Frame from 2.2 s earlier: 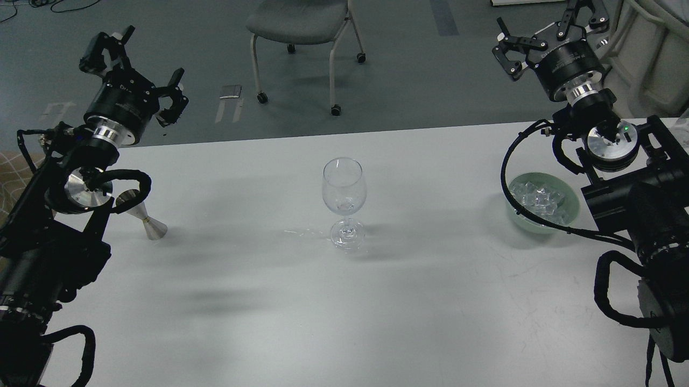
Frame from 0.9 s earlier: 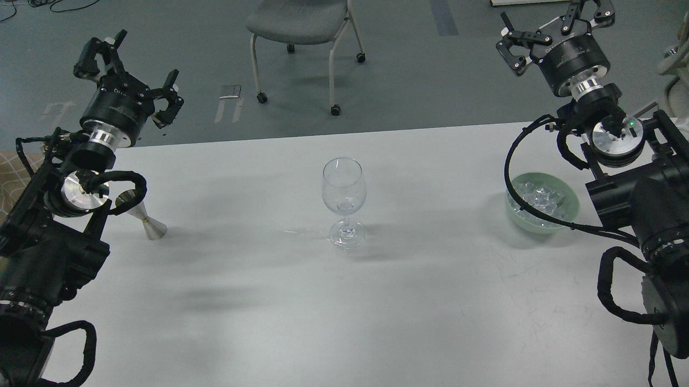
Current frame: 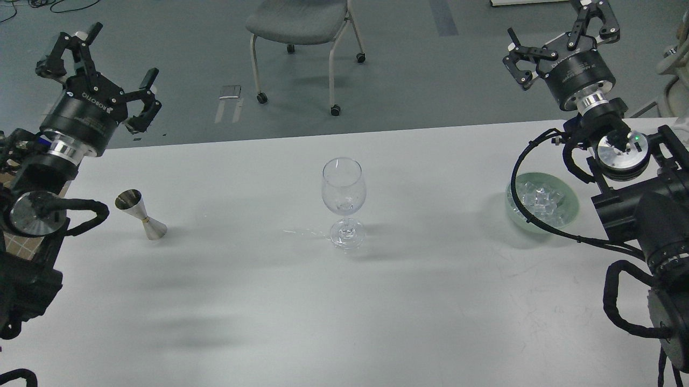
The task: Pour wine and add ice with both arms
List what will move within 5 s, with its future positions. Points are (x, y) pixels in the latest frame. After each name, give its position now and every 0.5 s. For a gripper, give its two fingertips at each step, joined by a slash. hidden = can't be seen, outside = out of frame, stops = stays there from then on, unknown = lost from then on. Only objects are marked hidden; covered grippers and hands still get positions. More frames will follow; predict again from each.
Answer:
steel jigger: (141, 215) (141, 215) (141, 215) (141, 215) (141, 215) (141, 215) (142, 212) (143, 207) (143, 207) (142, 202) (140, 180)
robot's left gripper: (90, 33)/(144, 75) (30, 91)/(98, 129) (62, 203)/(124, 224) (97, 249)/(145, 254) (125, 233)/(165, 237) (128, 236)/(154, 235) (132, 216)/(157, 217) (124, 212)/(151, 212) (129, 202)/(155, 202) (142, 192)/(150, 192) (141, 181)/(146, 181)
robot's right gripper: outside/(513, 34) (570, 20)/(517, 53) (572, 35)/(519, 66) (579, 41)/(526, 73) (578, 47)/(525, 78) (576, 48)/(524, 79) (576, 55)/(524, 85) stops

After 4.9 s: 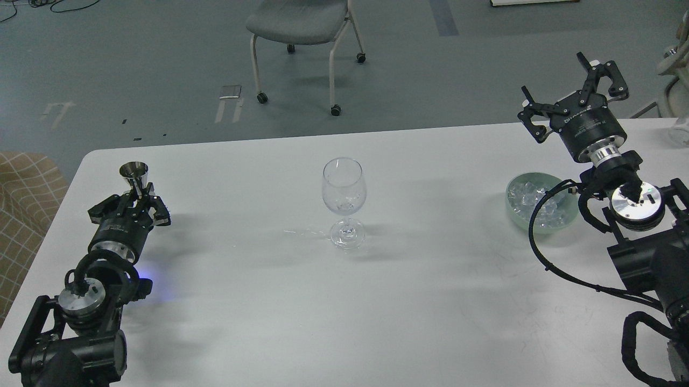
steel jigger: (140, 187) (145, 152) (172, 131) (227, 119) (284, 126) (303, 135) (316, 145) (308, 141) (308, 137) (313, 139) (319, 141)
robot's left gripper: (141, 185)/(146, 185) (151, 147)/(151, 147) (178, 128)/(178, 128) (246, 119)/(246, 119) (293, 124)/(293, 124) (309, 133)/(309, 133) (324, 142)/(324, 142) (313, 133)/(313, 133) (313, 128)/(313, 128) (327, 133)/(327, 133) (315, 130)/(315, 130)

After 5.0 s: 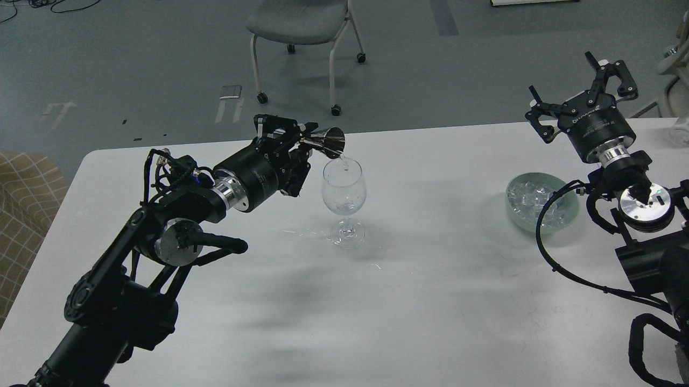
steel jigger: (319, 141) (318, 145) (318, 145) (316, 144) (316, 143) (303, 127) (221, 91) (117, 156) (121, 190) (129, 196) (132, 201)
robot's left gripper: (315, 130)/(315, 130) (316, 131)/(316, 131) (322, 128)/(322, 128) (312, 127)/(312, 127) (318, 130)/(318, 130) (300, 110)/(300, 110) (222, 82)/(222, 82) (120, 154)/(120, 154) (124, 191)/(131, 192) (121, 187)/(140, 191) (111, 186)/(146, 192)
robot's right gripper: (585, 58)/(533, 88) (585, 58)/(534, 89) (586, 59)/(534, 89) (589, 59)/(537, 89) (592, 58)/(540, 89) (595, 58)/(543, 89) (593, 59)/(541, 90) (589, 74)/(540, 104) (585, 76)/(537, 107) stops

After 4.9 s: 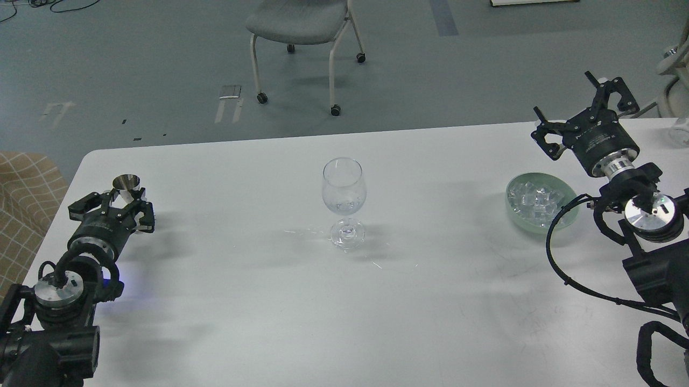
robot's left gripper: (113, 186)/(145, 192) (103, 173)/(148, 183) (54, 115)/(112, 133) (20, 41)/(85, 77) (25, 27)/(90, 72) (54, 49)/(108, 85) (62, 55)/(117, 94) (60, 48)/(117, 89) (55, 38)/(113, 82) (61, 40)/(119, 83) (60, 43)/(117, 85)
robot's right gripper: (585, 77)/(538, 109) (586, 78)/(539, 110) (586, 77)/(539, 108) (571, 63)/(532, 104) (555, 18)/(536, 69) (504, 34)/(533, 61) (527, 121)/(572, 113) (564, 196)/(608, 190) (537, 201)/(577, 195) (525, 202)/(555, 196) (531, 212)/(552, 207)

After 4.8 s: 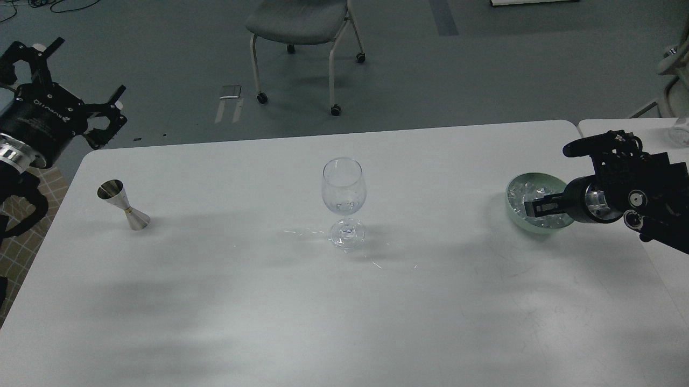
clear ice cube: (533, 200) (532, 201) (532, 195) (527, 172) (522, 148) (500, 105) (401, 108) (330, 121) (329, 141) (328, 157) (342, 197)
robot's left gripper: (61, 42)/(118, 85) (59, 43)/(116, 86) (53, 40)/(111, 83) (53, 41)/(111, 84) (53, 43)/(111, 85) (55, 43)/(112, 86) (49, 40)/(108, 83) (38, 36)/(98, 80) stops
robot's right gripper: (530, 210)/(555, 205) (529, 212)/(547, 208) (527, 205)/(546, 201) (533, 203)/(538, 203) (532, 201)/(532, 201) (500, 119)/(500, 119) (381, 107)/(381, 107) (324, 138)/(324, 138) (322, 159)/(322, 159) (326, 168)/(328, 166) (322, 169)/(336, 159)

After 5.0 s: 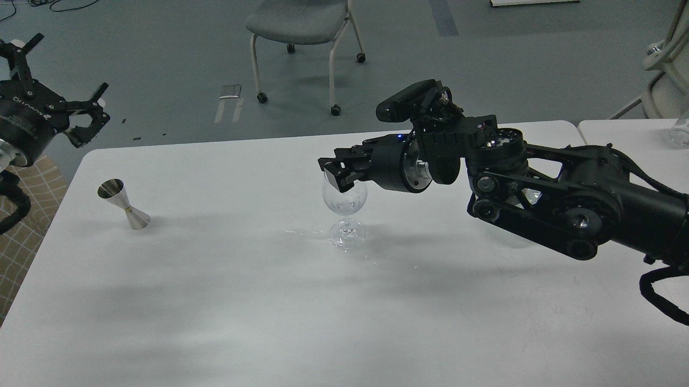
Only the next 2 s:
robot's left gripper: (40, 38)/(100, 82) (37, 36)/(97, 80) (50, 35)/(109, 80) (52, 15)/(116, 57) (64, 29)/(124, 68)
robot's right gripper: (322, 168)/(337, 159) (311, 142)/(352, 122) outside outside outside

